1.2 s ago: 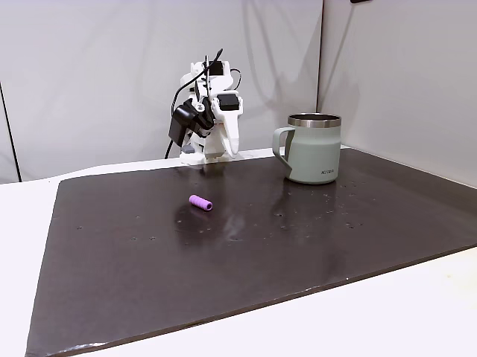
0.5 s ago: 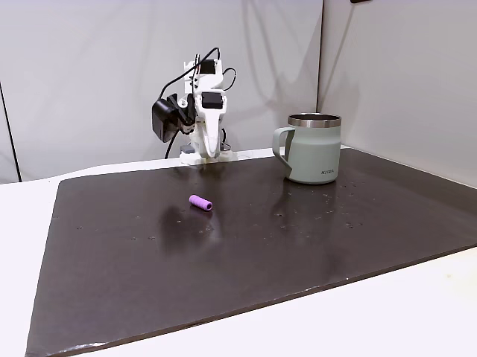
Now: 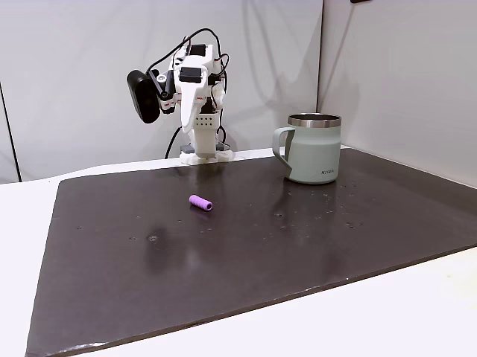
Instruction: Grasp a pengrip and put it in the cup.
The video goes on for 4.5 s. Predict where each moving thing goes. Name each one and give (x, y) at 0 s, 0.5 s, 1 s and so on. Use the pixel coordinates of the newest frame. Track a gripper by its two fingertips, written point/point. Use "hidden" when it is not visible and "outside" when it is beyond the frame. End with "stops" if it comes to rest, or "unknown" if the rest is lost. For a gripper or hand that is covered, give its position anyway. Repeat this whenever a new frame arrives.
purple pen grip: (200, 202) (200, 202) (200, 202) (202, 202) (203, 201) (205, 200) (246, 149) (288, 99) hidden hidden
white robot gripper: (187, 132)/(186, 131) (174, 161)/(172, 162) (184, 190)/(180, 190) (191, 193)/(186, 195) (198, 196)/(192, 200) (205, 199)/(198, 205) (245, 150)/(243, 153) (285, 100)/(289, 101) (296, 104)/(315, 96) (306, 107)/(341, 90)

